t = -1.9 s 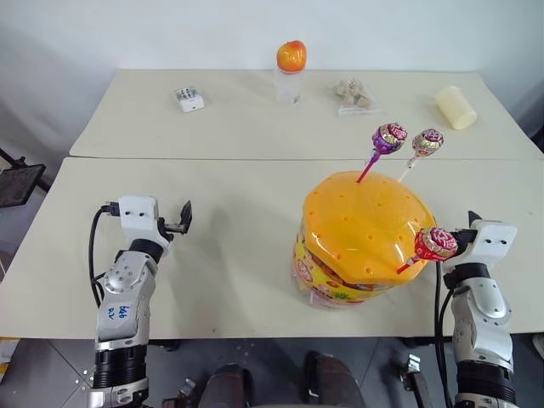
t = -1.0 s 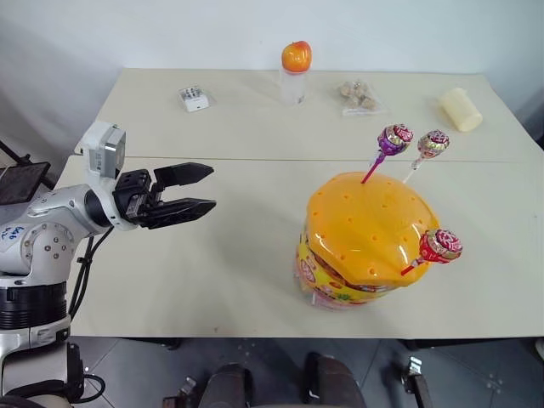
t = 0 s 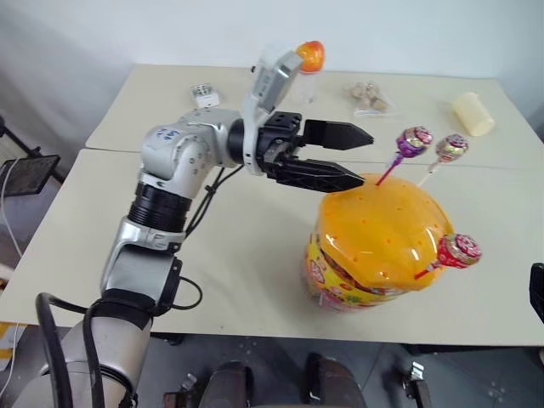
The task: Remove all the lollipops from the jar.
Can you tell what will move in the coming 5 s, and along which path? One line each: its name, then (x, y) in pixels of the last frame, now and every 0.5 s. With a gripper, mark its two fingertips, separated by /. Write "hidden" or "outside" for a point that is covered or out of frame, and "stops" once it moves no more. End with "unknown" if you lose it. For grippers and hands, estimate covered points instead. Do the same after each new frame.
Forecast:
purple lollipop: (407, 151) (396, 149) (404, 115) (191, 130) (137, 217) (134, 240) hidden hidden hidden hidden hidden
red lollipop: (452, 255) (442, 250) (442, 251) (439, 256) (445, 254) (444, 253) (440, 250) (439, 250) (481, 201) (536, 194) (512, 268)
gold lollipop with white stick: (446, 156) (435, 153) (433, 151) (426, 152) (436, 156) (437, 156) (432, 154) (430, 153) (429, 151) (441, 153) (434, 152)
left gripper: (374, 140)/(366, 181) (407, 158)/(405, 184) (411, 131)/(413, 136) (200, 137)/(202, 140) (141, 220)/(143, 223) (157, 188)/(164, 208) (231, 201)/(225, 242) (253, 206)/(243, 251) (254, 194)/(243, 238) (262, 207)/(253, 255) (256, 218)/(248, 266)
right gripper: (534, 264)/(542, 221) (528, 269)/(542, 219) (532, 266)/(542, 212) (503, 279)/(529, 184) (493, 305)/(500, 211) (470, 287)/(479, 217) (432, 294)/(432, 222) (408, 280)/(408, 238) (435, 224)/(436, 208) outside (493, 283)/(500, 280)

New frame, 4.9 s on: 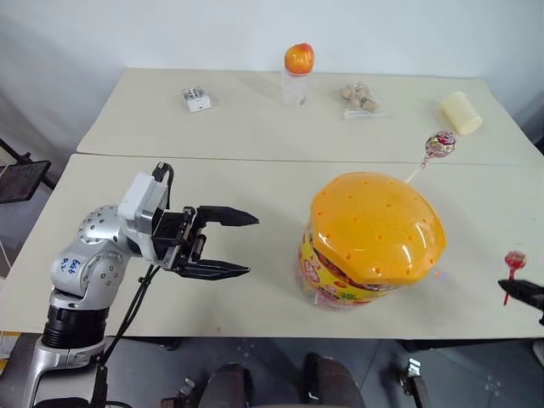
red lollipop: (513, 271) (509, 258) hidden hidden (509, 258) (507, 257) (507, 257) (509, 258) (507, 256) stops
gold lollipop with white stick: (434, 152) (432, 151) (431, 151) (431, 150) (431, 146) (429, 146) (430, 145) (434, 144) (500, 181) (495, 238) (459, 257)
left gripper: (259, 221)/(250, 269) (244, 205)/(241, 251) (237, 182)/(238, 221) (230, 160)/(235, 192) (235, 162)/(241, 196) (240, 162)/(245, 198) (234, 164)/(239, 200) (226, 166)/(230, 201) (241, 179)/(239, 220) (245, 200)/(239, 244) (239, 206)/(234, 250)
right gripper: (498, 282)/(502, 280) (472, 286)/(496, 280) (450, 243)/(464, 218) (428, 201)/(433, 157) (431, 201)/(432, 159) (445, 201)/(445, 164) (428, 175)/(433, 153) (408, 161)/(412, 155) (483, 195)/(486, 192) (491, 249)/(496, 246) (476, 249)/(499, 235)

